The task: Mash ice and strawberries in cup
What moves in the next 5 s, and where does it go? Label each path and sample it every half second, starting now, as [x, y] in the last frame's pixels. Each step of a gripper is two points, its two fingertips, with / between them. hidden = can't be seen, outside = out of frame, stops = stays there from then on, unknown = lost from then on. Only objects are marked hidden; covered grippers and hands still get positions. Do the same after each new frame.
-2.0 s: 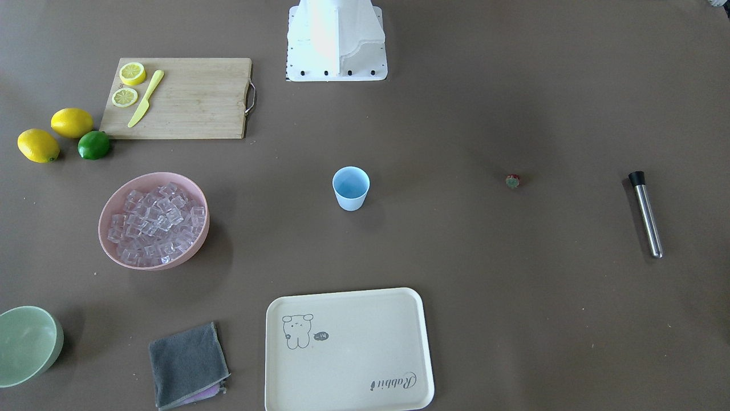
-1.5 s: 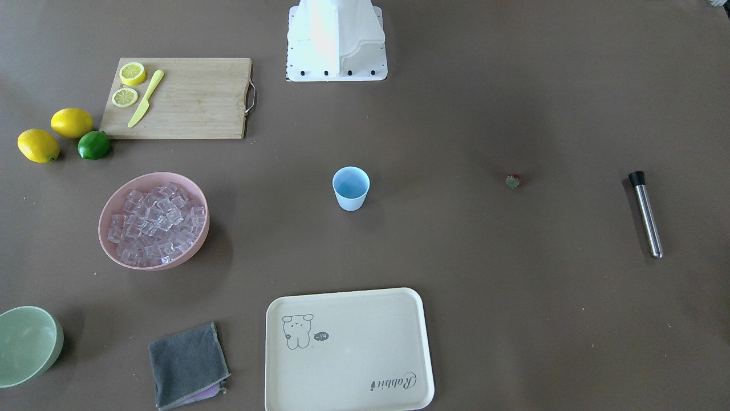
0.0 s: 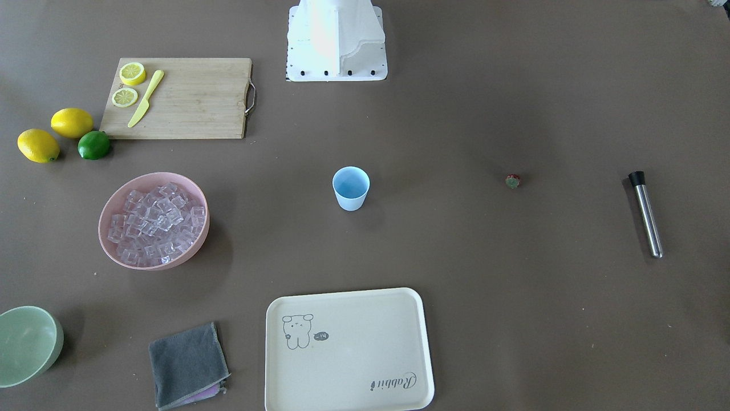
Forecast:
robot's right gripper: outside outside outside [102, 217]/[47, 221] [160, 233]/[114, 239] [174, 231]/[130, 238] [179, 229]/[135, 236] [180, 229]/[137, 236] [180, 228]/[137, 235] [183, 226]/[141, 233] [185, 225]/[143, 232]

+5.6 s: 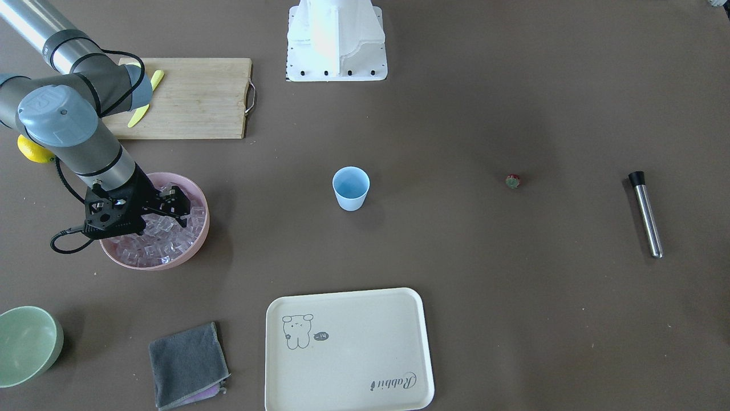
clump of clear ice cubes: [163, 223] [163, 223] [163, 223] [163, 223] [163, 220] [164, 215] [164, 210] [247, 184] [332, 169] [362, 171] [358, 173]
robot's right gripper: [184, 225]/[144, 232] [187, 221]/[147, 230] [189, 217]/[149, 230] [187, 215]/[148, 230] [181, 219]/[147, 231] [173, 220]/[140, 232] [173, 211]/[137, 225] [266, 178]/[227, 188] [370, 163]/[332, 168] [383, 177]/[348, 182] [376, 180]/[342, 185]

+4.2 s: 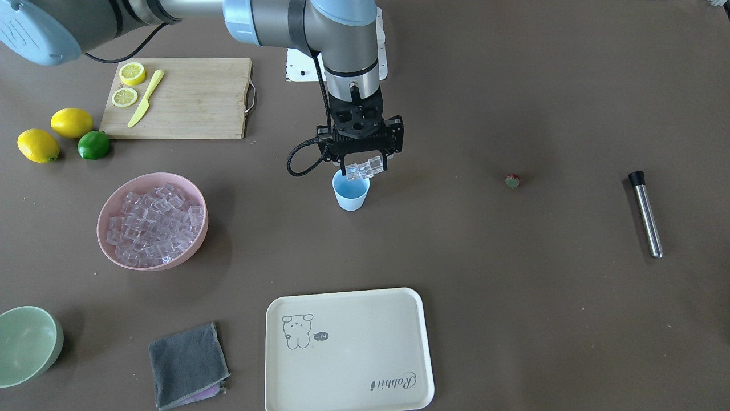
clump of clear ice cubes: [364, 169] [360, 172] [356, 175] [354, 177] [354, 176] [354, 177] [354, 178] [353, 178] [353, 179] [353, 179] [353, 187]
robot's right gripper: [383, 169]/[346, 173] [379, 180]/[345, 185] [373, 178]/[340, 184] stops

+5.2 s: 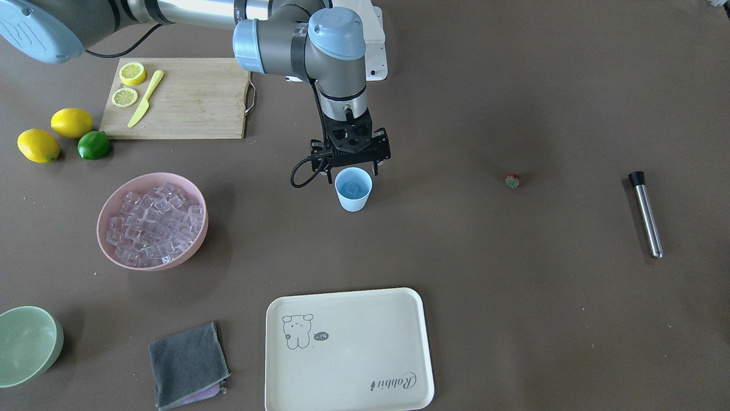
small red strawberry: [513, 180] [513, 180] [513, 180] [513, 180] [513, 180] [513, 180] [513, 180] [486, 181] [423, 182] [360, 183] [349, 185]
robot's left gripper: outside outside/[729, 210] [653, 199]/[608, 192] [571, 186]/[531, 181] [536, 185]/[499, 180] [532, 187]/[499, 183] [519, 186]/[506, 184] [508, 182]/[495, 180] [424, 177]/[409, 174] [366, 191]/[351, 188] [355, 193]/[340, 189]
robot's right gripper: [374, 175]/[333, 182] [359, 169]/[312, 177] [209, 189]/[153, 202] [46, 199]/outside outside outside outside outside outside outside outside

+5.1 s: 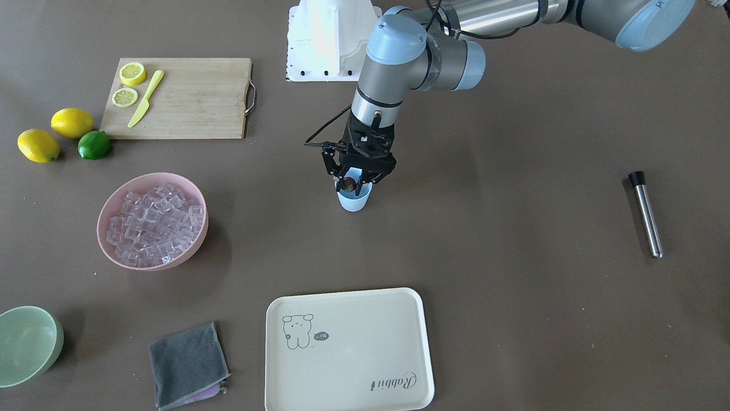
steel muddler with black tip: [647, 213] [647, 213] [647, 213] [647, 213] [647, 213] [647, 213] [647, 213] [647, 213] [638, 214] [623, 214] [609, 215]
robot's left gripper: [355, 192]/[340, 189] [369, 189]/[341, 183] [554, 245]/[518, 246] [706, 269]/[665, 270] [719, 253]/[679, 253] [707, 251]/[666, 251] [679, 245]/[641, 243] [669, 241]/[637, 239] [647, 241]/[634, 240] [643, 247]/[630, 245] [631, 251]/[614, 245]

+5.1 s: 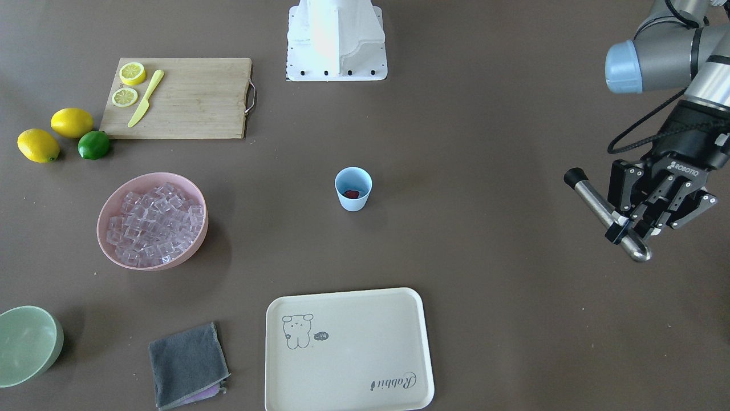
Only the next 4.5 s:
steel muddler with black tip: [607, 215] [491, 190] [375, 165] [354, 167] [355, 176] [354, 181] [352, 184] [350, 187] stops
robot's left gripper: [625, 249]/[607, 243] [458, 207]/[441, 198] [366, 174]/[349, 165] [368, 190]/[352, 183] [367, 196]/[352, 190] [358, 184]/[344, 178] [354, 187]/[339, 180] [353, 196]/[339, 189] [350, 199]/[336, 192] [347, 203]/[332, 195]

